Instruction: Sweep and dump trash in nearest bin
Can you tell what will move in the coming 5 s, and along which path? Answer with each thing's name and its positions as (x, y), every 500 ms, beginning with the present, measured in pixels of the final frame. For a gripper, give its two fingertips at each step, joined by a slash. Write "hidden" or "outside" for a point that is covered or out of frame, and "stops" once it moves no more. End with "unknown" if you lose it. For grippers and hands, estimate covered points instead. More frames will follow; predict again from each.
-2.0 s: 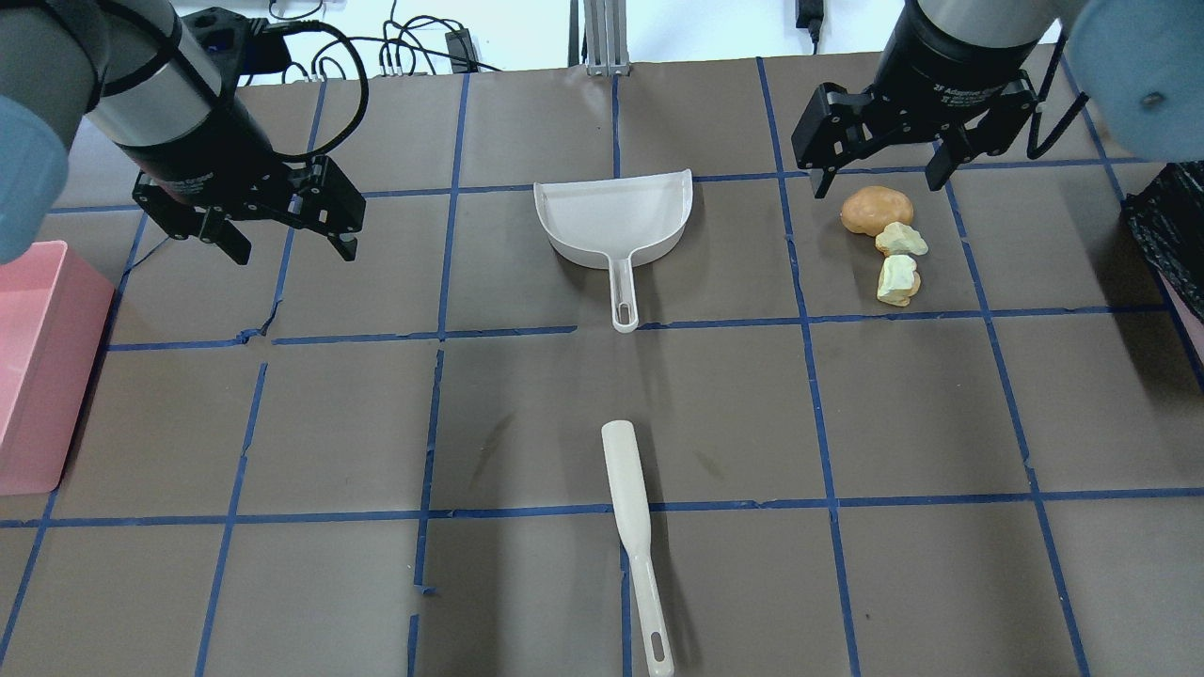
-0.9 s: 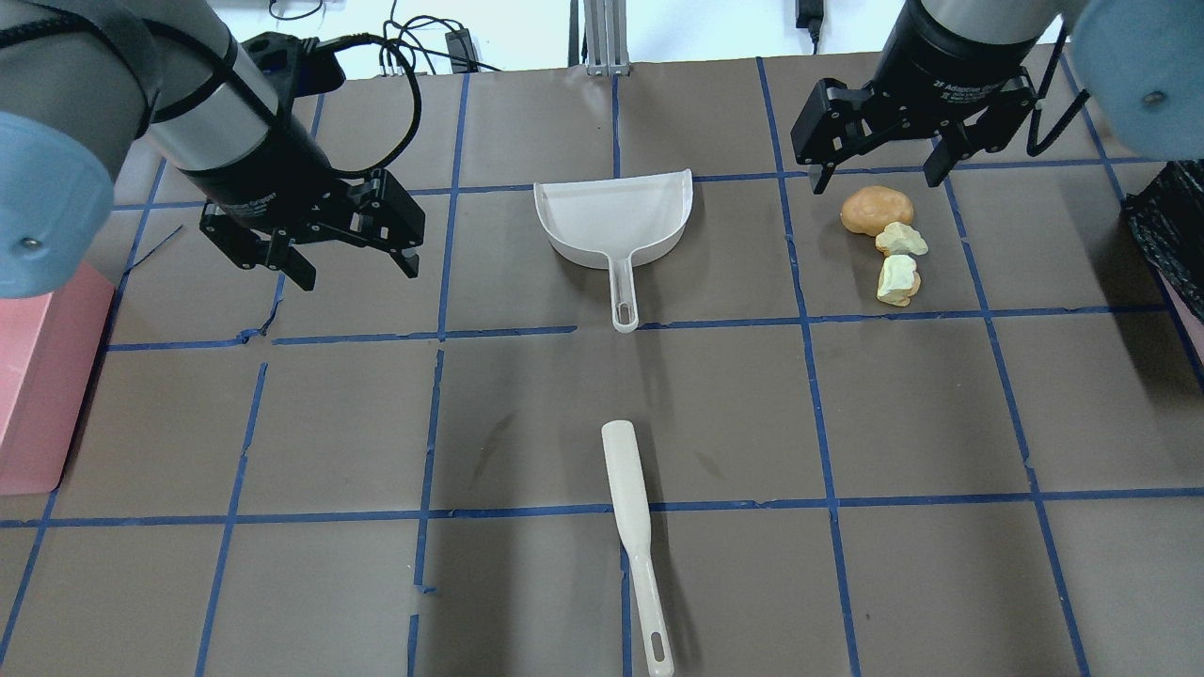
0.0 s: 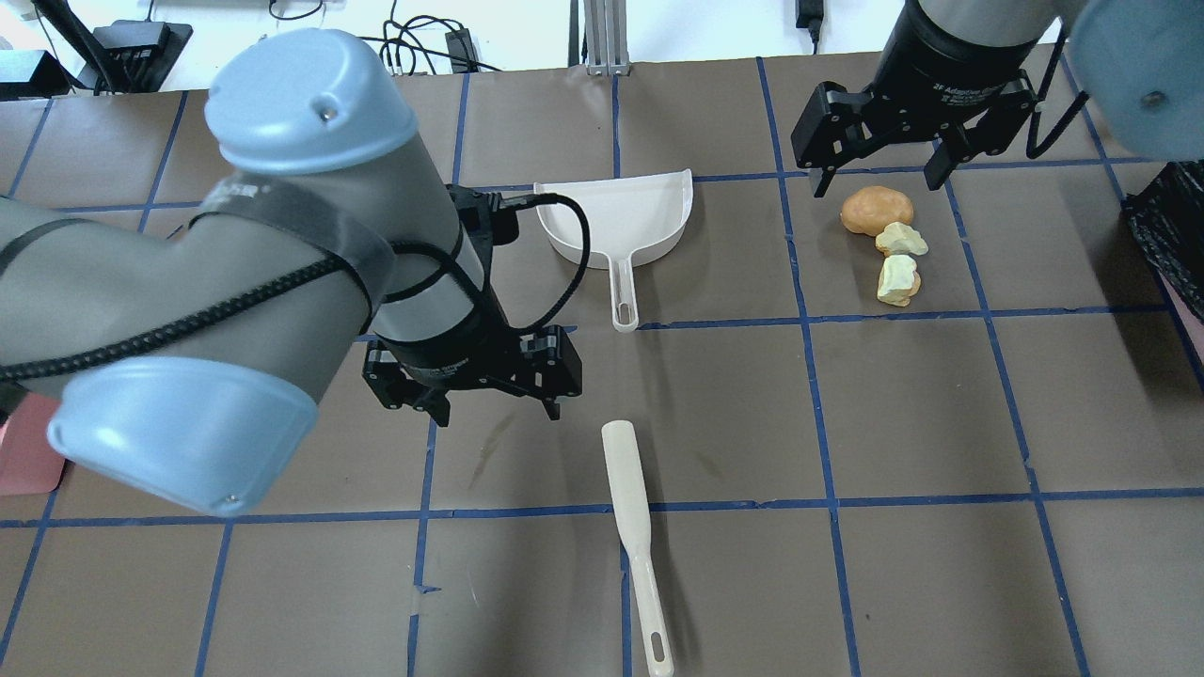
white hand brush: (636, 538) (636, 538) (636, 538) (636, 538) (636, 538) (636, 538) (636, 538) (636, 538) (636, 538) (639, 528) (610, 508)
robot's left gripper: (447, 414)/(548, 407) (495, 451)/(590, 439) (531, 514)/(621, 498) (586, 549)/(674, 536) (620, 560)/(703, 549) (612, 588)/(693, 574) (619, 608)/(700, 592) (615, 615)/(695, 600) (627, 611)/(679, 602) (640, 599)/(663, 595) (611, 585)/(636, 583)
robot's right gripper: (819, 188)/(925, 182) (823, 188)/(929, 182) (824, 188)/(930, 182) (819, 189)/(924, 182) (822, 187)/(927, 181) (822, 189)/(928, 183) (828, 190)/(933, 186) (836, 216)/(942, 212) stops

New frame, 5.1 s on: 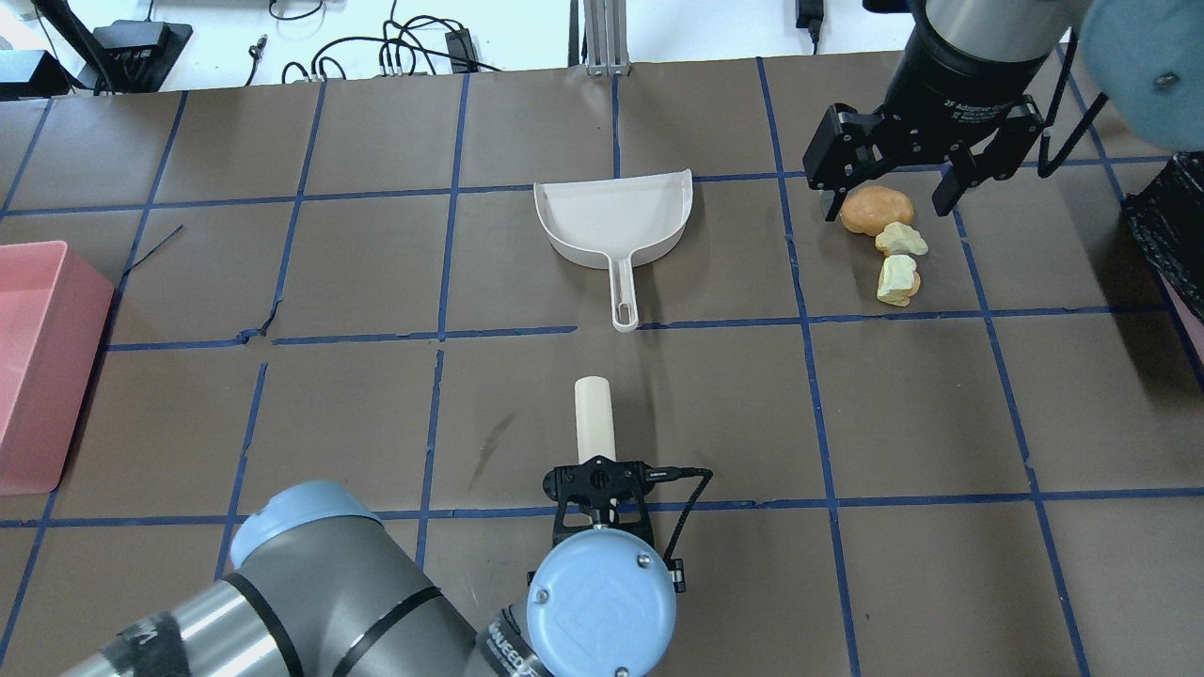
white hand brush: (600, 502) (519, 436) (436, 373) (391, 352) (390, 352) (390, 352) (393, 352) (395, 352) (399, 350) (404, 347) (478, 303)
white dustpan: (615, 228) (615, 228) (615, 228) (615, 228) (615, 228) (615, 228) (615, 228) (615, 228) (638, 209) (666, 188) (761, 169)
robot's left gripper: (594, 577)/(619, 575) (511, 508)/(537, 506) (416, 435)/(441, 433) (380, 417)/(404, 413) (378, 418)/(402, 415) (377, 418)/(401, 415) (377, 418)/(401, 415) (380, 418)/(404, 416) (382, 420)/(406, 418) (384, 420)/(407, 418) (447, 376)/(471, 376)
robot's right gripper: (831, 214)/(934, 210) (821, 237)/(923, 232) (758, 259)/(850, 251) (630, 272)/(710, 268) (597, 295)/(668, 289) (600, 304)/(666, 298) (601, 302)/(664, 295) (608, 295)/(655, 291) (621, 289)/(644, 287) (650, 251)/(673, 249) (813, 215)/(838, 209)

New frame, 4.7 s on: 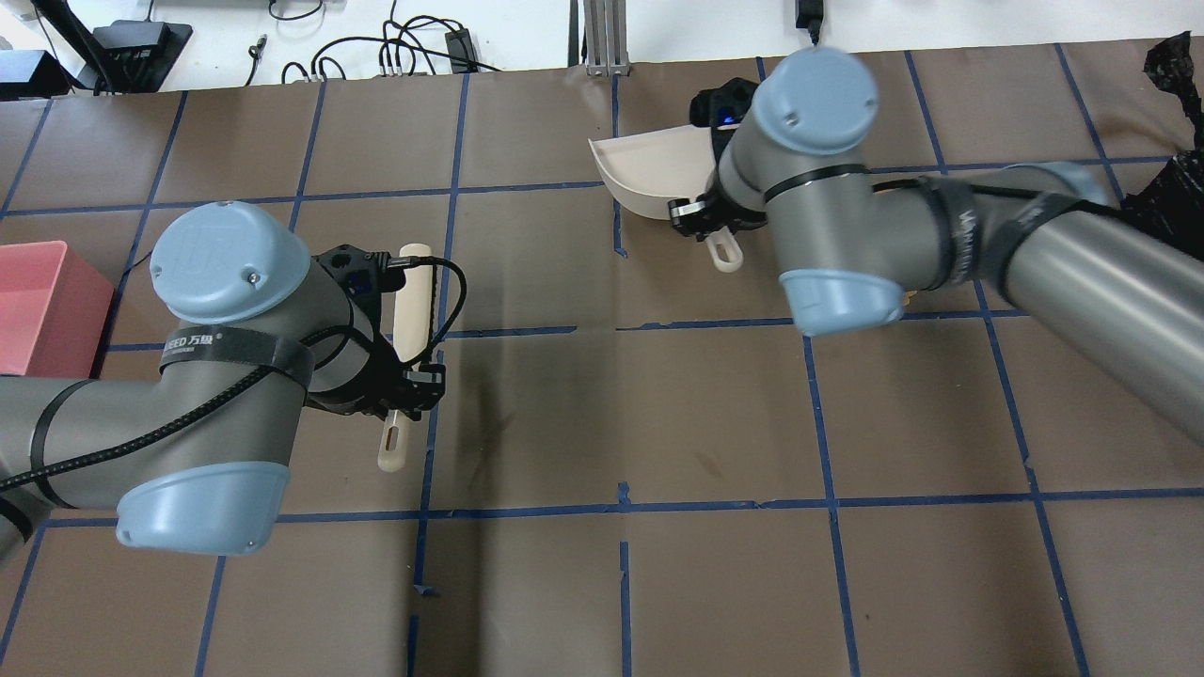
white hand brush: (406, 346) (537, 274) (700, 218) (765, 212) (818, 211) (853, 265) (891, 302) (936, 295) (947, 278) (932, 254) (906, 234)
white dustpan: (677, 179) (824, 165) (971, 179) (1023, 213) (1055, 244) (1047, 249) (1033, 250) (1006, 244) (994, 241) stops
round brown bread roll: hidden (877, 211) (877, 211) (877, 211) (877, 211) (893, 208) (905, 207) (903, 205) hidden hidden hidden
robot's left gripper: (394, 411)/(418, 409) (519, 337)/(543, 337) (677, 285)/(700, 285) (754, 275)/(776, 275) (794, 273)/(815, 273) (832, 319)/(853, 319) (883, 370)/(905, 372) (927, 366)/(950, 368) (971, 355)/(996, 358) (970, 354)/(995, 358) (872, 282)/(895, 283)
robot's right gripper: (708, 231)/(733, 228) (882, 210)/(907, 202) (1087, 218)/(1106, 203) outside outside (1189, 227)/(1178, 207) (1170, 225)/(1162, 204) (1140, 224)/(1134, 204) (1119, 225)/(1111, 206) stops

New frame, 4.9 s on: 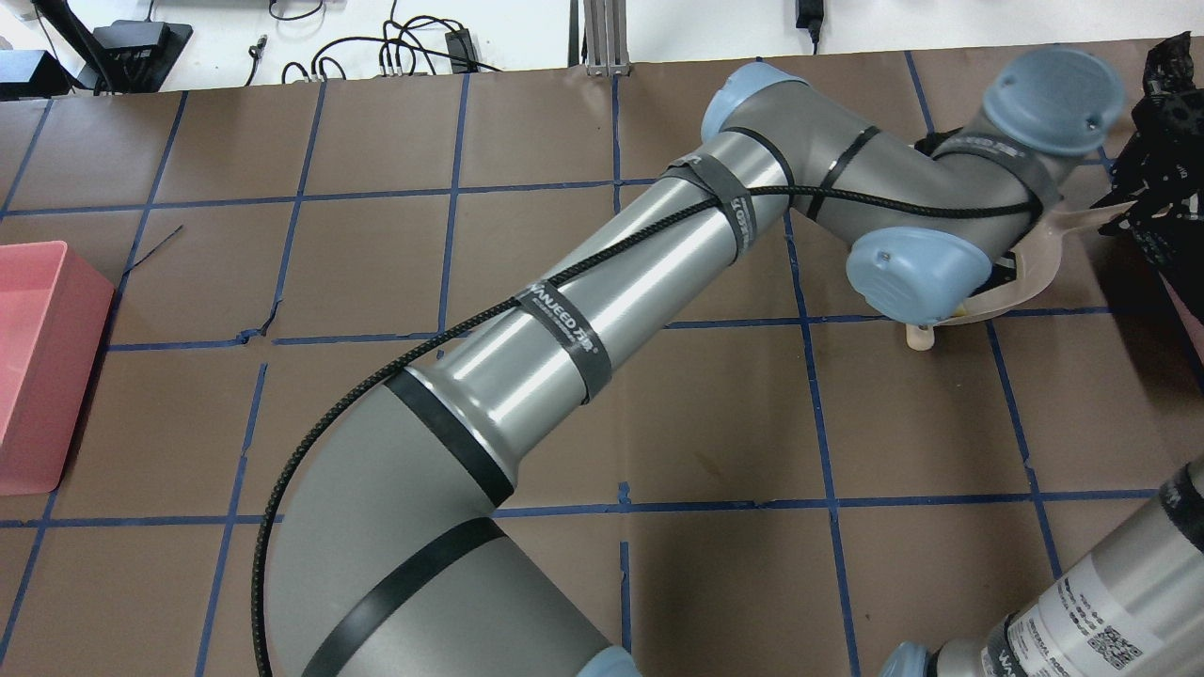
white hand brush: (922, 237) (867, 228) (845, 231) (883, 234) (882, 227) (842, 217) (802, 206) (704, 240) (616, 333) (610, 425) (625, 449)
white dustpan: (990, 243) (983, 243) (980, 243) (980, 243) (982, 237) (986, 227) (990, 217) (1024, 170) (1104, 130) (1200, 139) hidden
round brown bread roll: hidden hidden hidden hidden hidden hidden (952, 179) (1017, 149) (1129, 129) hidden hidden
small bread scrap: hidden (942, 256) (942, 256) hidden hidden hidden (954, 224) (1006, 197) (1111, 180) hidden hidden
pale yellow bread chunk: hidden (933, 293) (933, 293) (934, 295) (936, 288) (938, 276) (940, 263) (983, 219) (1090, 188) hidden hidden
robot's left gripper: (901, 299)/(925, 302) (835, 276)/(856, 277) (827, 292)/(847, 294) (866, 291)/(887, 292) (918, 304)/(941, 306) (929, 314)/(953, 317) (807, 279)/(830, 282) (666, 313)/(689, 316) (589, 409)/(613, 411) (595, 504)/(620, 503) (617, 536)/(641, 536)
robot's right gripper: (1113, 229)/(1105, 210) (1102, 229)/(1094, 210) (1100, 229)/(1092, 210) (1100, 229)/(1092, 210) (1103, 229)/(1095, 210) (1102, 230)/(1094, 211) (1109, 225)/(1103, 206) (1137, 200)/(1136, 179) outside outside outside

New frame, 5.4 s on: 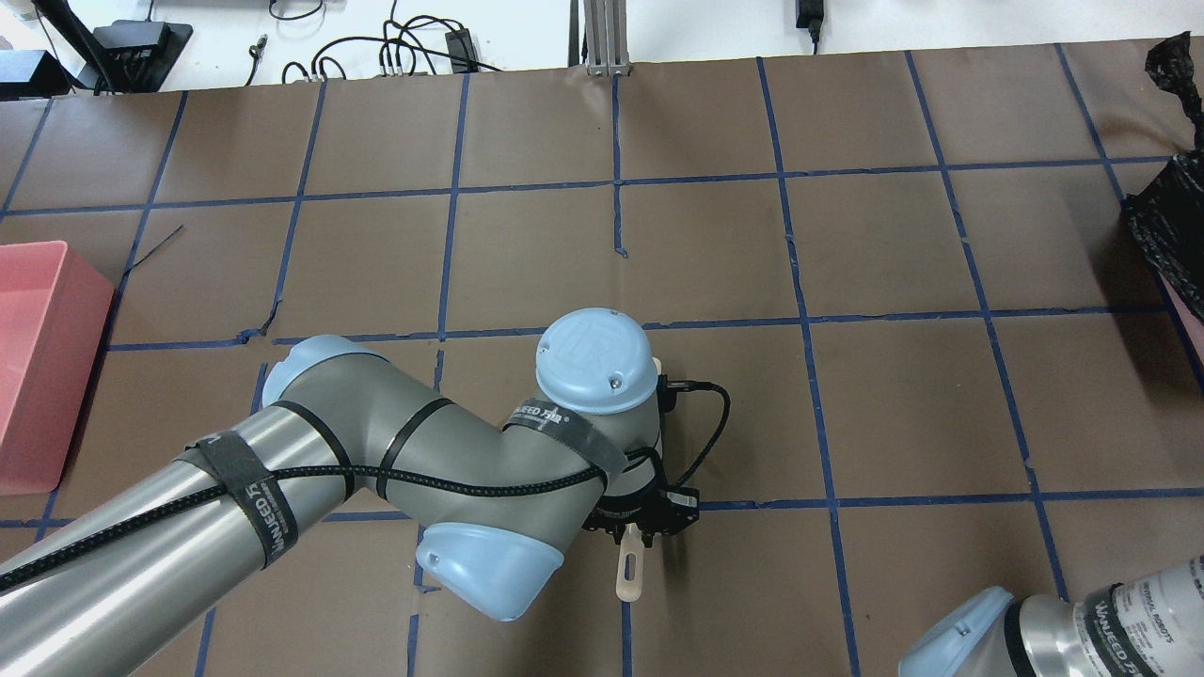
white hand brush: (638, 470) (623, 470) (615, 481) (611, 498) (606, 514) (604, 531) (615, 546) (620, 547) (631, 549) (643, 551) (655, 553)
white dustpan: hidden hidden hidden hidden hidden (937, 184) (879, 180) (869, 179) (863, 171) (859, 162) (854, 152)
robot's left gripper: (622, 537)/(645, 538) (608, 536)/(632, 537) (603, 547)/(626, 547) (601, 549)/(625, 549) (606, 560)/(630, 559) (595, 601)/(619, 599) (608, 619)/(632, 617) (611, 618)/(635, 617) (597, 614)/(650, 614) (586, 589)/(671, 589) (552, 490)/(640, 496)
robot's right gripper: outside outside outside outside outside (1054, 210)/(1069, 191) (984, 207)/(1000, 189) (972, 207)/(987, 189) (971, 208)/(987, 190) (972, 202)/(989, 184) (920, 197)/(943, 189)

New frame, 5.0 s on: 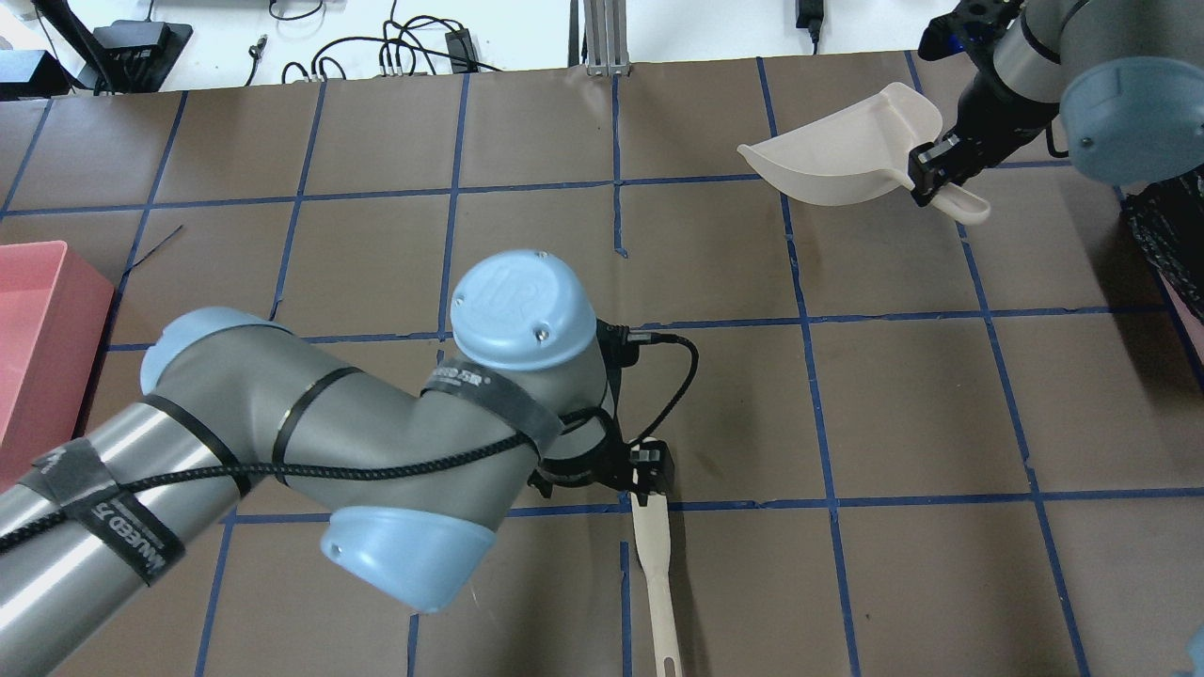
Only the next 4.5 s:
white dustpan: (854, 152) (744, 152) (651, 189) (624, 213) (622, 220) (622, 224) stops
robot's left gripper: (552, 490)/(640, 496) (446, 357)/(535, 366) (288, 251)/(382, 261) (224, 254)/(323, 261) (224, 260)/(323, 267) (218, 271)/(317, 279) (239, 287)/(333, 296) (235, 252)/(331, 260) (248, 220)/(343, 222) (250, 226)/(345, 228)
robot's right gripper: (920, 197)/(943, 189) (790, 199)/(814, 195) (670, 239)/(695, 236) (631, 272)/(655, 269) (625, 278)/(649, 277) (625, 278)/(648, 276) (607, 275)/(668, 271) (671, 228)/(748, 222) (794, 193)/(893, 197) (825, 201)/(929, 205)

